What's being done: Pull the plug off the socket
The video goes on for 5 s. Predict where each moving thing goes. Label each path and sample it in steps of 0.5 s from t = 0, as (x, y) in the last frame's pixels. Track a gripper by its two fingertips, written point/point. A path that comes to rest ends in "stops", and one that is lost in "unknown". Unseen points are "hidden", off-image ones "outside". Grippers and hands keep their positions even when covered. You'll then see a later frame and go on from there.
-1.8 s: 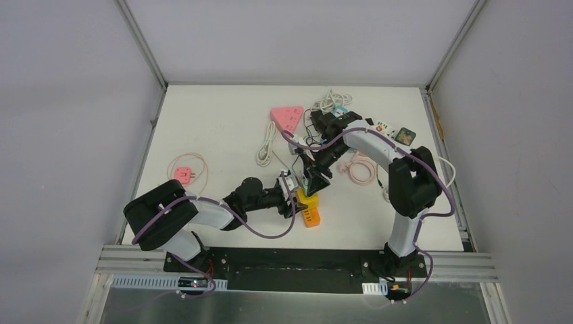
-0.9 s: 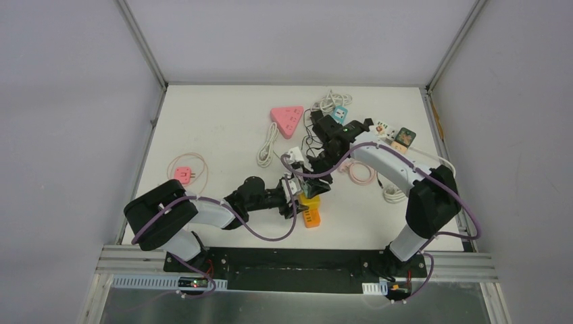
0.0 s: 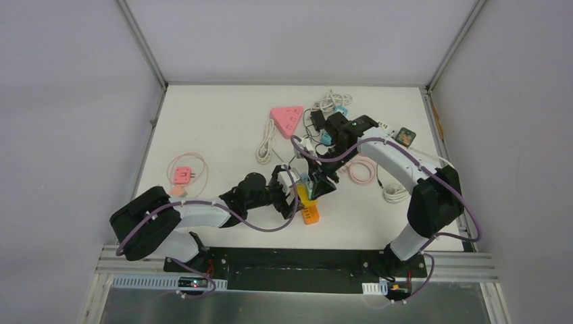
green plug: (312, 188) (312, 189) (313, 189) (314, 186) (306, 178) (299, 170) (293, 164) (292, 162) (292, 162) (281, 156) (250, 155)
robot's left gripper: (298, 185)/(307, 203) (294, 181)/(305, 202) (287, 178)/(300, 198) (291, 178)/(302, 197) (289, 173)/(300, 194) (288, 163)/(302, 183) (286, 156)/(301, 172) (293, 151)/(305, 163) (298, 155)/(301, 158) (284, 155)/(288, 158) (252, 155)/(256, 156)
robot's right gripper: (312, 197)/(308, 189) (313, 198)/(310, 190) (314, 198)/(310, 189) (316, 197)/(311, 188) (308, 187)/(305, 180) (297, 175)/(295, 168) (291, 161)/(293, 160) (290, 161)/(293, 160) (288, 161)/(293, 161) (299, 166)/(304, 159) (313, 169)/(318, 157)

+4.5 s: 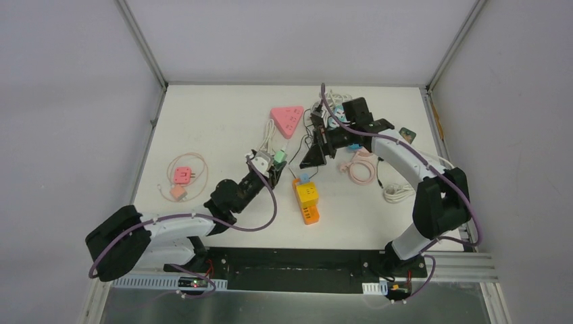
green plug: (280, 156) (248, 155) hidden hidden hidden hidden hidden hidden hidden hidden (195, 166)
robot's left gripper: (282, 154)/(286, 157) (251, 155)/(255, 156) (233, 157)/(237, 157) (222, 158)/(225, 157) (217, 160)/(220, 159) (209, 163)/(211, 161) (200, 163)/(202, 161) (192, 171)/(204, 157) (206, 165)/(220, 152) (238, 160)/(252, 155) (266, 167)/(279, 168)
robot's right gripper: (300, 166)/(305, 158) (314, 169)/(319, 157) (317, 169)/(322, 156) (317, 169)/(322, 157) (317, 170)/(322, 158) (317, 171)/(323, 159) (318, 171)/(323, 159) (318, 171)/(323, 159) stops

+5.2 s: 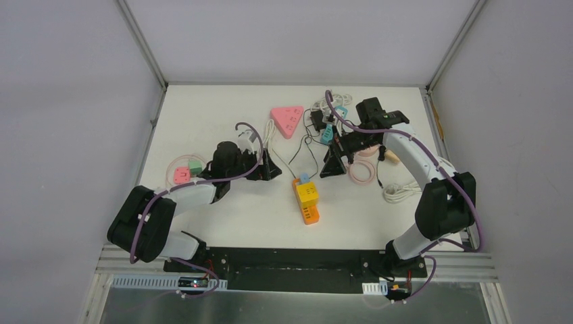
orange power strip with yellow cube socket: (305, 201) (305, 201) (305, 201) (305, 201) (305, 201) (305, 201) (304, 201) (298, 188) (290, 185) stops
bundled white power cord: (266, 141) (266, 141) (266, 141) (266, 141) (266, 141) (266, 141) (266, 141) (274, 140) (281, 141) stops
robot's left gripper: (270, 166)/(283, 168) (270, 163)/(283, 166) (259, 160)/(274, 163) (246, 159)/(263, 162) (248, 163)/(265, 166) (249, 165)/(266, 168) (255, 164)/(269, 169) (258, 164)/(272, 171) stops
robot's right gripper: (321, 175)/(324, 161) (320, 175)/(324, 161) (314, 175)/(320, 160) (304, 188)/(311, 170) (316, 207)/(309, 182) (311, 205)/(304, 185) (307, 199)/(304, 184) (297, 176)/(308, 166) (286, 179)/(298, 170) (280, 188)/(297, 173) (308, 173)/(319, 155)

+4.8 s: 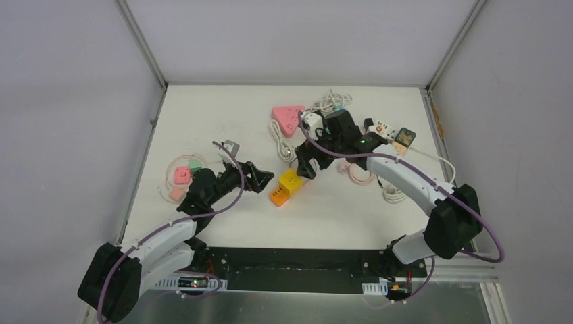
orange power strip with yellow cube socket: (290, 187) (290, 187) (290, 187) (290, 187) (290, 187) (290, 187) (290, 187) (291, 192) (292, 197) stops
bundled white power cord: (282, 141) (282, 141) (282, 141) (282, 141) (282, 141) (282, 141) (283, 142) (288, 147) (293, 151) stops
robot's left gripper: (259, 164)/(274, 172) (267, 162)/(281, 168) (284, 168)/(301, 180) (287, 169)/(304, 184) (296, 169)/(311, 182) (290, 174)/(303, 185) (292, 176)/(301, 185) (293, 182)/(300, 193) (297, 186)/(301, 199) stops
robot's right gripper: (297, 173)/(312, 157) (317, 187)/(320, 168) (326, 186)/(327, 165) (331, 185)/(332, 163) (333, 185)/(335, 164) (334, 187)/(335, 166) (334, 188)/(335, 167) (335, 189)/(335, 168) (334, 199)/(331, 178) (334, 202)/(329, 182) (329, 203)/(325, 183)

